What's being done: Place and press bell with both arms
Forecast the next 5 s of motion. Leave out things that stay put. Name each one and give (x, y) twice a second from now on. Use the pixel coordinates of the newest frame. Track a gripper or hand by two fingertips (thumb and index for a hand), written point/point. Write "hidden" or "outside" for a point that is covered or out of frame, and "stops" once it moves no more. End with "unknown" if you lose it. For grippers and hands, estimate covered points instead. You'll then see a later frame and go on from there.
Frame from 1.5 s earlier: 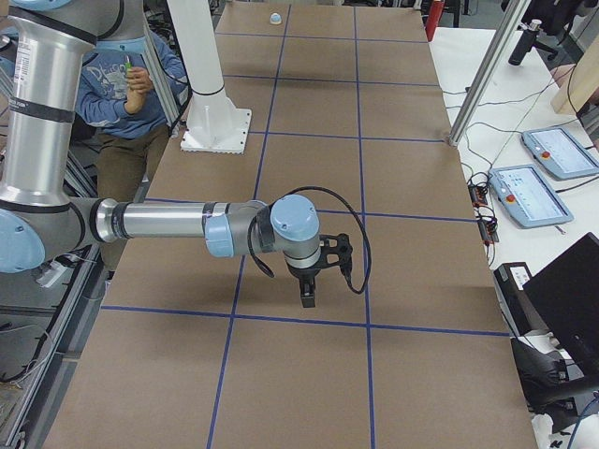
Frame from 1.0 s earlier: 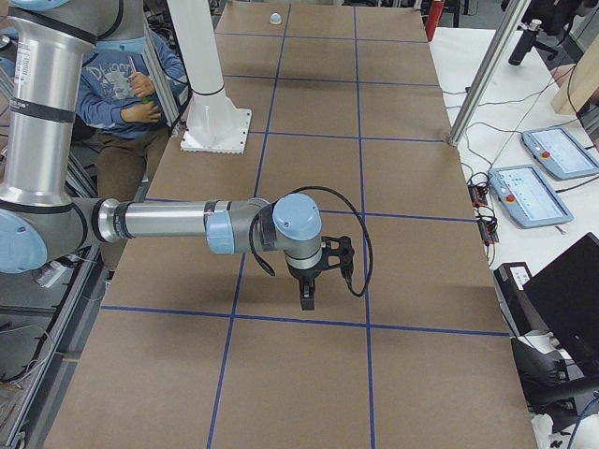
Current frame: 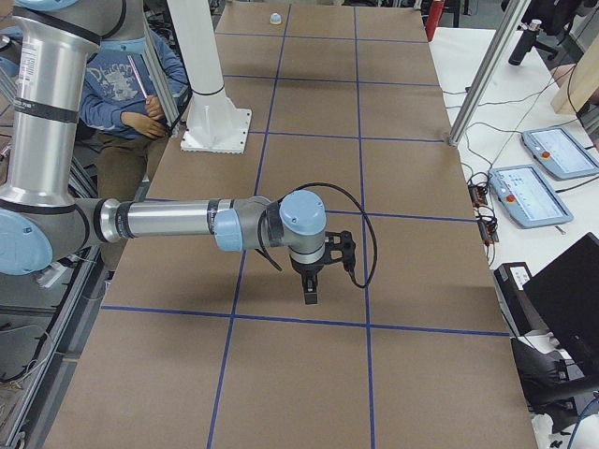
hand on the left: (160, 124)/(165, 132) (151, 103)/(156, 109) (142, 81)/(148, 87) (138, 70)/(144, 76) stops
robot's left gripper: outside outside/(309, 2) (306, 7)/(303, 13) (300, 13)/(296, 19) (286, 15)/(282, 21) (277, 16)/(273, 23) (275, 18)/(271, 24) stops
robot's right gripper: (309, 266)/(312, 298) (310, 262)/(313, 294) (311, 254)/(316, 286) (310, 251)/(315, 282) (310, 250)/(315, 281) stops

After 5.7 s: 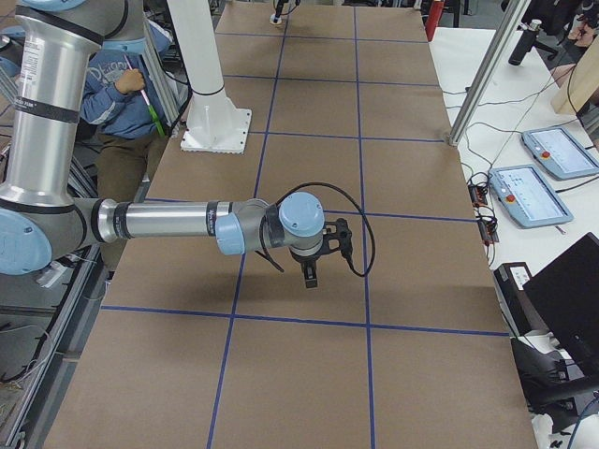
small blue and white bell: (275, 19) (275, 19) (279, 19) (291, 19) (307, 31) (324, 47) (328, 70) (328, 96) (328, 122) (329, 131) (330, 133)
robot's left gripper: (272, 21)/(271, 27) (272, 22)/(270, 27) (273, 24)/(272, 28) (286, 24)/(285, 28) (311, 25)/(310, 30) (325, 45)/(323, 50) (324, 82)/(323, 89) (325, 113)/(324, 121) (325, 128)/(323, 137) (327, 131)/(325, 139) (328, 132)/(326, 141)

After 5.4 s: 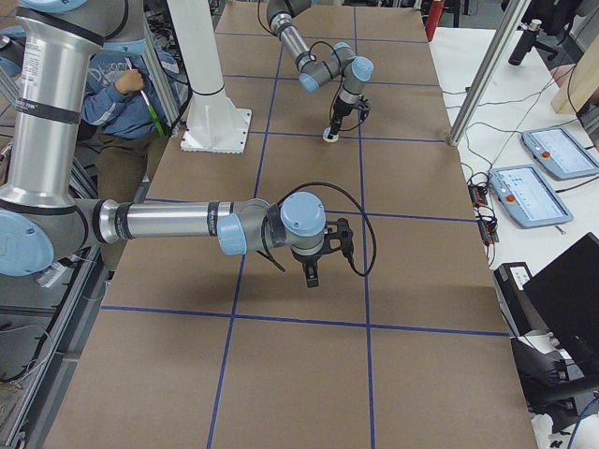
robot's left gripper: (328, 130)/(326, 141) (328, 110)/(327, 121) (318, 75)/(316, 84) (320, 56)/(317, 64) (318, 48)/(315, 56) stops
robot's right gripper: (307, 247)/(312, 278) (318, 229)/(322, 259) (331, 199)/(331, 214) (325, 166)/(325, 168) (318, 137)/(318, 139) (320, 128)/(320, 128) (323, 128)/(323, 128) (326, 128)/(326, 128) stops

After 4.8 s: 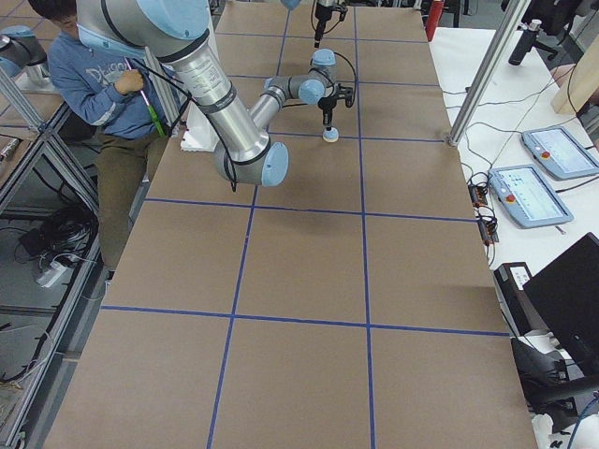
robot's left gripper: (316, 44)/(313, 52) (316, 44)/(313, 52) (317, 44)/(313, 52) (316, 43)/(313, 51) (319, 37)/(315, 44) (322, 15)/(317, 22) outside/(315, 3) outside/(315, 2) stops
robot's right gripper: (329, 130)/(329, 130) (328, 131)/(328, 131) (331, 124)/(331, 124) (334, 133)/(334, 133) (334, 172)/(334, 173) (330, 220)/(333, 239) (323, 251)/(328, 282) (320, 256)/(324, 286) (317, 259)/(321, 290) stops

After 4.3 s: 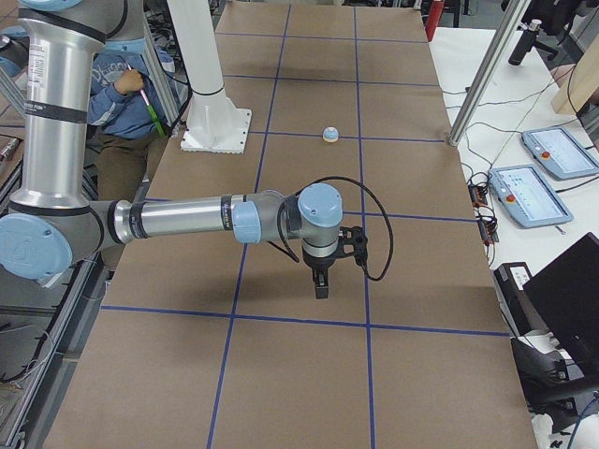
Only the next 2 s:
robot's right gripper: (317, 262)/(321, 293) (317, 256)/(321, 287) (312, 258)/(315, 289) (313, 252)/(317, 284) (314, 250)/(318, 281)

